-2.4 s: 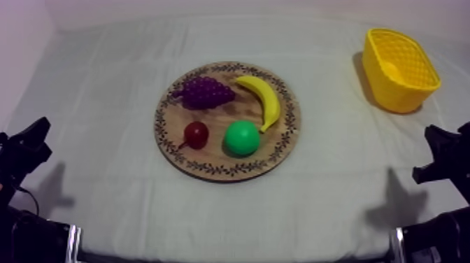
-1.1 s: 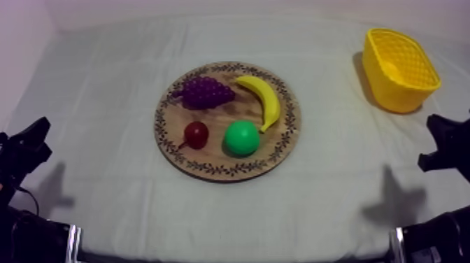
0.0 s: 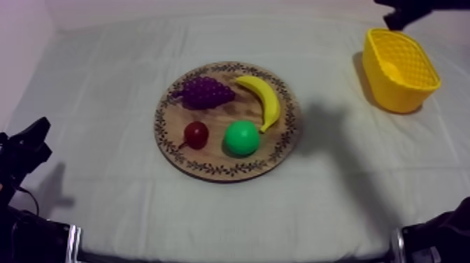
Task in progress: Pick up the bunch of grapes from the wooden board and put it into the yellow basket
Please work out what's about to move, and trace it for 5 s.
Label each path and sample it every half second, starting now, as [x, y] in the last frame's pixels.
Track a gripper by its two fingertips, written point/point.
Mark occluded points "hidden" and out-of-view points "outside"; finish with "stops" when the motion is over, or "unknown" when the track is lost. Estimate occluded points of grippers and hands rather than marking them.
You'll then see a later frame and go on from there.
purple bunch of grapes: [205, 93] [205, 93] [205, 93] [205, 93] [205, 93] [205, 93] [205, 93] [206, 90] [211, 76] [217, 61] [275, 28]
robot's right gripper: outside outside outside [231, 23]/[231, 23] [218, 43]/[226, 26] [217, 54]/[229, 21] [215, 75]/[225, 44] [216, 102]/[223, 73] [214, 101]/[219, 79] [228, 73]/[236, 51] [270, 24]/[284, 4]

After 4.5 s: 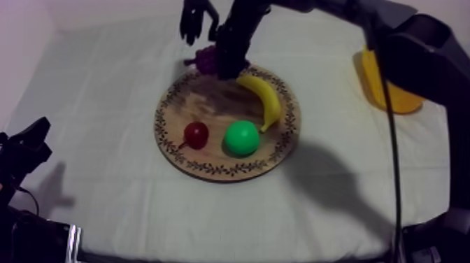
purple bunch of grapes: [217, 61] [275, 28] [342, 1] [403, 2] [419, 20] [414, 40] [407, 60] [401, 76] stops
robot's right gripper: [228, 73]/[236, 51] [270, 24]/[284, 4] outside outside [416, 23]/[439, 23] [403, 47]/[425, 46] [389, 64]/[411, 61] [397, 54]/[423, 50] [420, 47]/[447, 46] [435, 63]/[464, 62] [420, 107]/[446, 98]

